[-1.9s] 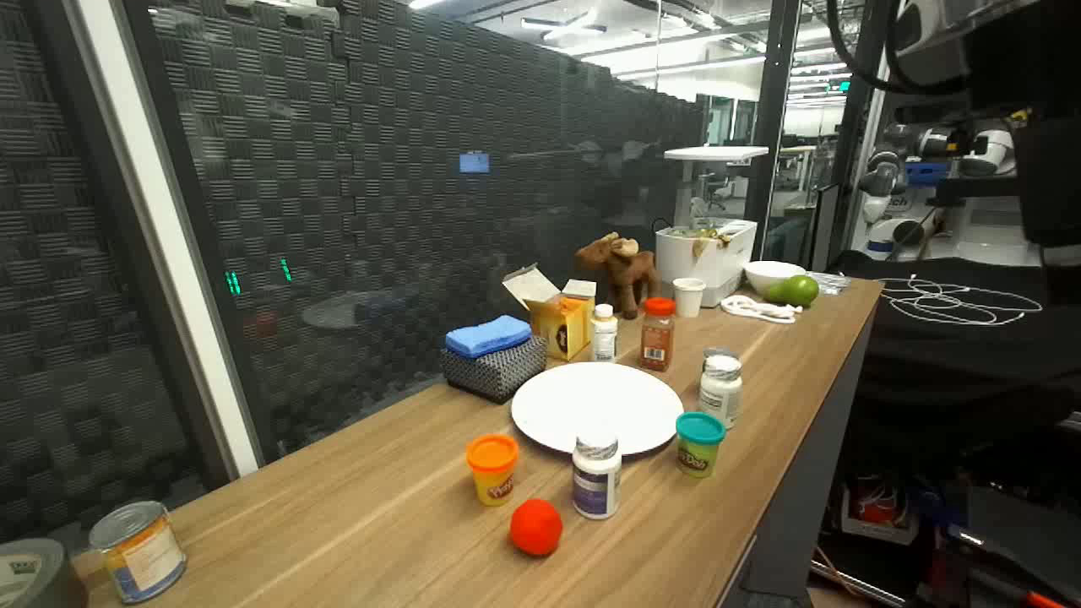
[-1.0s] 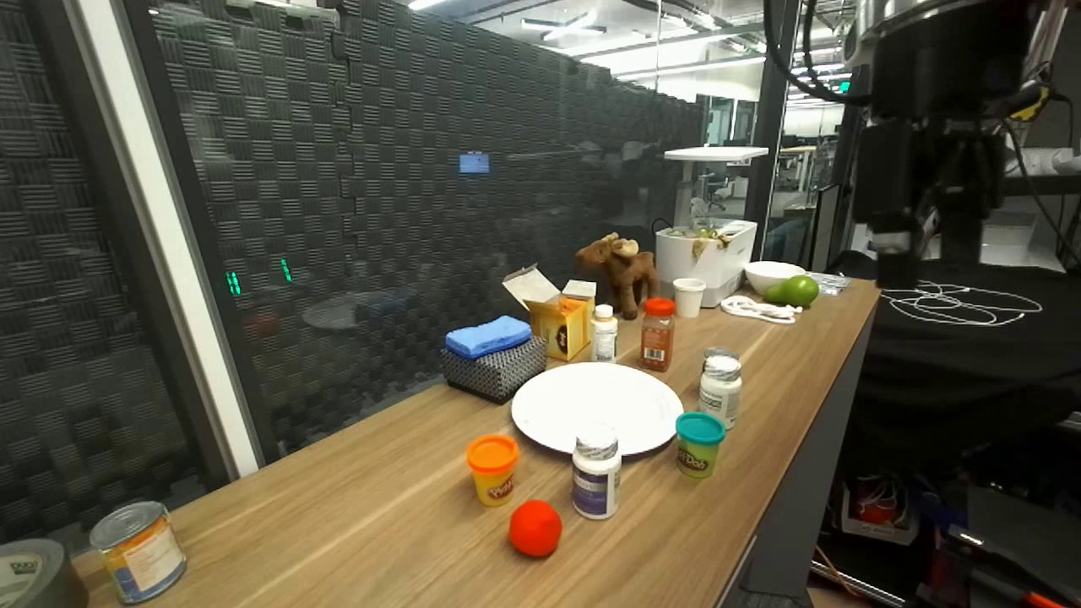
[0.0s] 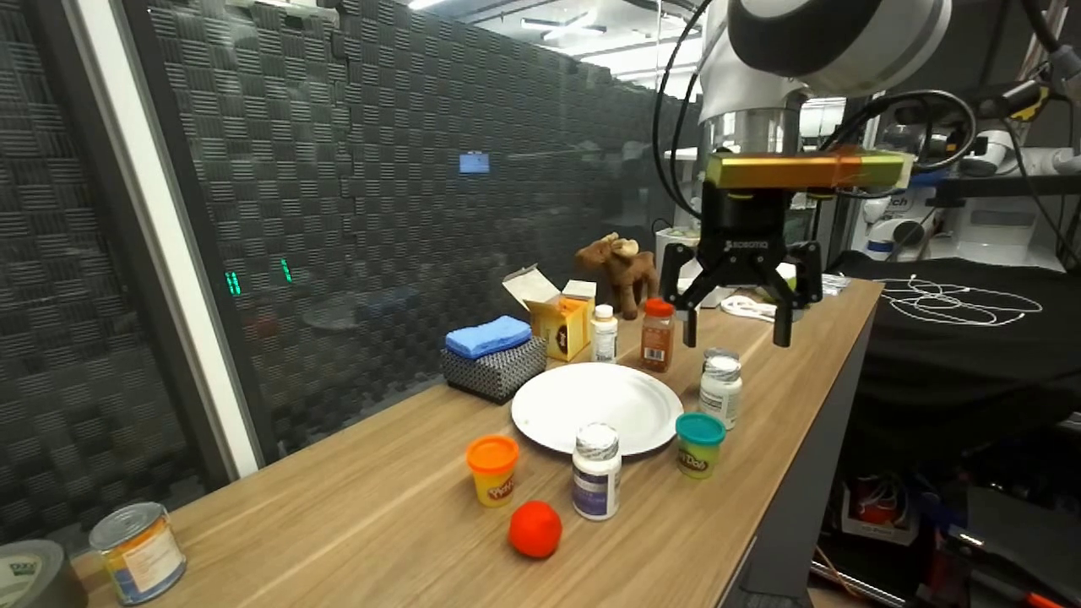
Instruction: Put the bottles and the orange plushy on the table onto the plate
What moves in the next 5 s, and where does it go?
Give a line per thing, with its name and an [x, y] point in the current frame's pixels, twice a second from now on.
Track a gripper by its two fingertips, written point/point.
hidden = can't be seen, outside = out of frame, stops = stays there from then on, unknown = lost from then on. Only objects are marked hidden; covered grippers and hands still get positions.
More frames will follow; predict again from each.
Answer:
white pill bottle with pale label: [720, 392] [720, 392] [720, 392] [720, 392] [720, 392] [718, 391] [710, 352] [643, 312] [584, 328] [569, 359] [568, 374]
gripper: [779, 345]/[695, 346] [784, 360]/[700, 361] [783, 362]/[698, 363] [760, 358]/[683, 352] [756, 372]/[687, 368] [739, 375]/[703, 372] [742, 340]/[705, 337] [670, 289]/[632, 285] [602, 308]/[566, 305] [585, 343]/[553, 340] [588, 360]/[558, 358]

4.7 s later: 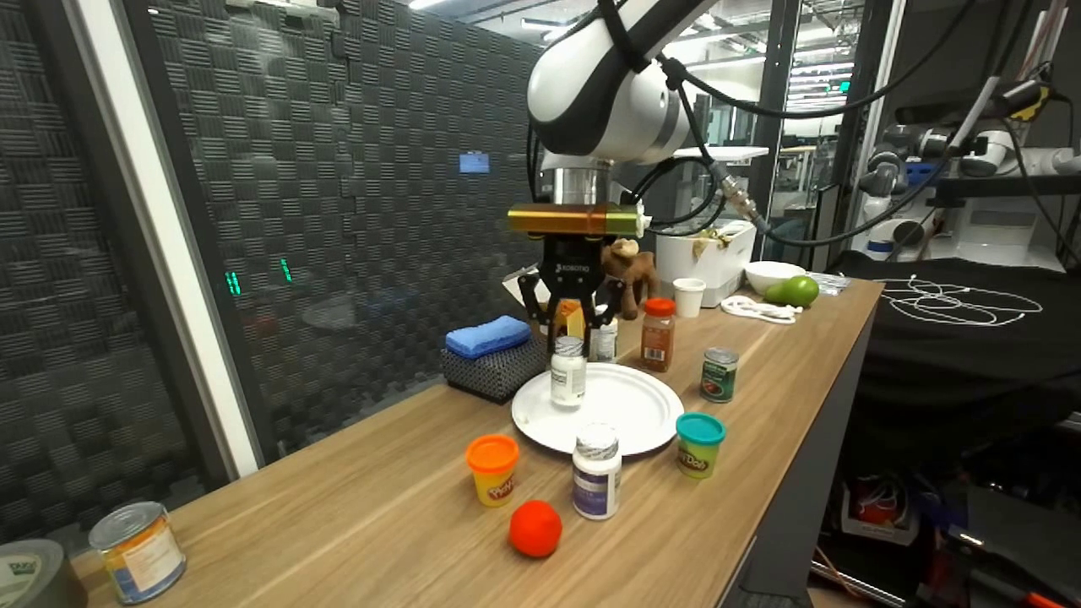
green Play-Doh tub with teal lid: [699, 444] [699, 444] [699, 444] [699, 444] [699, 444] [699, 444] [699, 444] [699, 444] [701, 426] [705, 400] [708, 373]
gripper: [587, 355]/[556, 353] [596, 357]/[556, 354] [645, 349]/[577, 346] [718, 382]/[646, 391] [770, 421]/[697, 440] [756, 417]/[687, 438] [748, 415]/[682, 435] [734, 412]/[671, 431] [729, 428]/[674, 447] [725, 437]/[690, 450] [727, 372]/[691, 380]

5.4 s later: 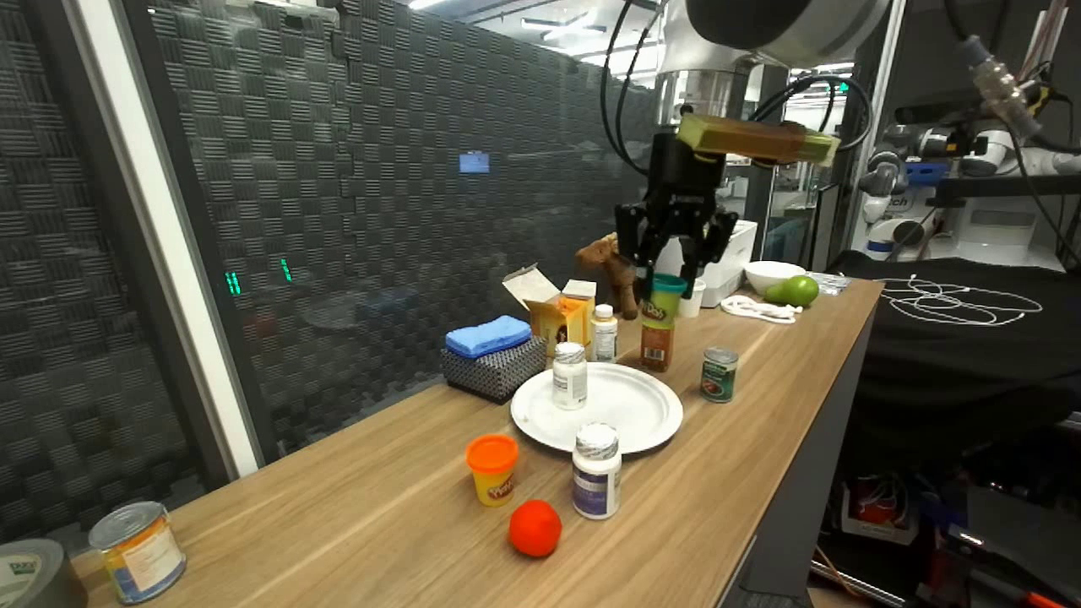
green Play-Doh tub with teal lid: [662, 302] [640, 328] [605, 363] [604, 377] [605, 372] stops
gripper: [683, 298]/[647, 300] [659, 325]/[624, 329] [626, 360]/[592, 362] [624, 372]/[591, 374] [622, 368]/[590, 369] [636, 365]/[597, 368] [661, 367]/[606, 373] [665, 338]/[607, 333] [731, 356]/[662, 368] [754, 365]/[682, 383] [744, 348]/[673, 360]

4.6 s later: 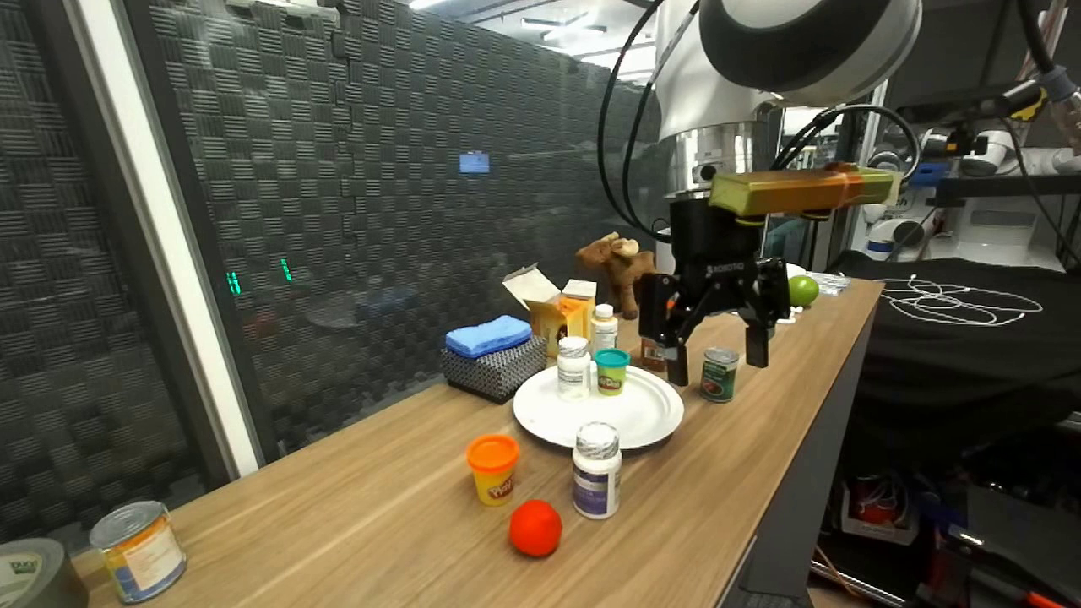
small green tin can: [718, 375] [718, 375] [718, 375] [718, 375] [718, 375] [720, 373] [708, 356] [683, 329] [664, 351] [650, 371] [644, 382]
gripper: [754, 365]/[682, 384] [741, 337]/[672, 347] [756, 313]/[694, 321] [756, 335]/[697, 345] [752, 352]/[694, 363] [733, 366]/[704, 372] [742, 338]/[715, 347] [698, 316]/[674, 329] [681, 340]/[660, 356] [663, 356]/[642, 371] [655, 364]/[635, 379]

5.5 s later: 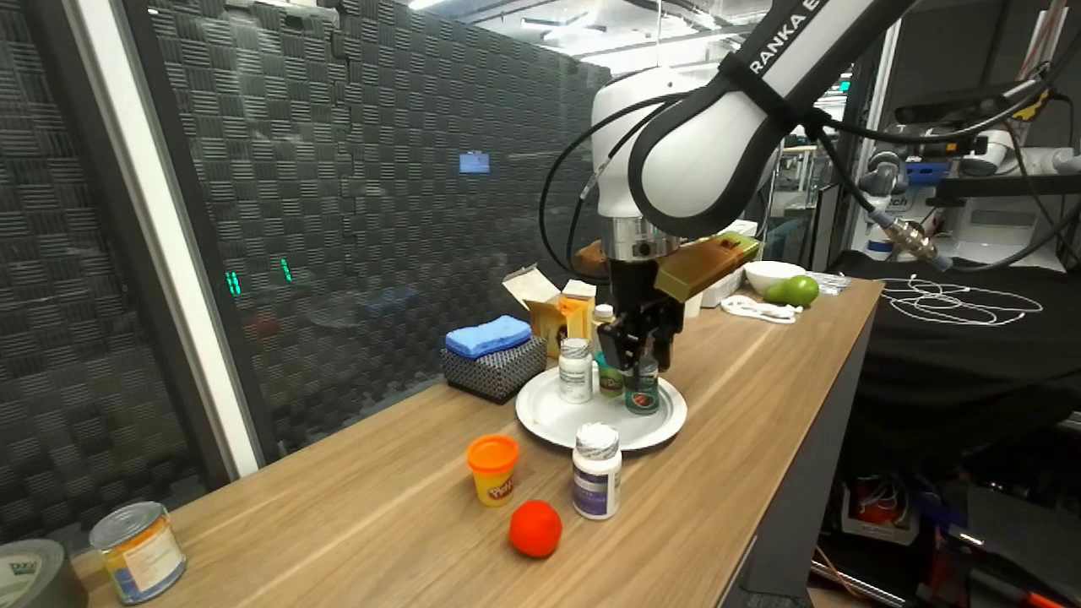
white pill bottle with purple label: [595, 471] [595, 471] [595, 471] [595, 471] [595, 471] [595, 471] [595, 471] [598, 471] [605, 471] [612, 471] [615, 455]
gripper: [661, 367]/[634, 387] [702, 331]/[654, 366] [706, 329]/[647, 371] [657, 351]/[591, 390] [656, 401]/[593, 444] [639, 406]/[574, 444] [627, 400]/[561, 432] [628, 414]/[563, 448] [628, 422]/[572, 453] [621, 438]/[591, 456] [638, 398]/[608, 415]

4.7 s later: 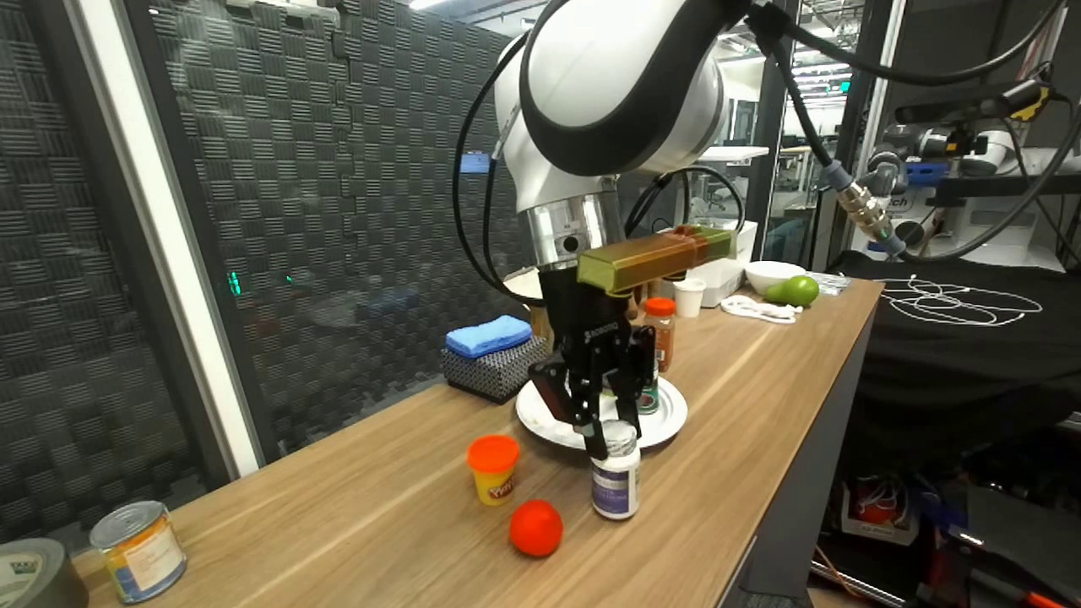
white pill bottle with purple label: [615, 471] [615, 446] [616, 422] [616, 398] [606, 390] [600, 383] stops
gripper: [630, 436]/[600, 455] [637, 374]/[606, 388] [630, 358]/[598, 364] [636, 373]/[605, 378] [629, 368]/[597, 371] [619, 365]/[588, 366] [625, 363]/[591, 365] [637, 343]/[572, 349] [628, 333]/[556, 346] [584, 374]/[506, 396] [550, 417]/[468, 439]

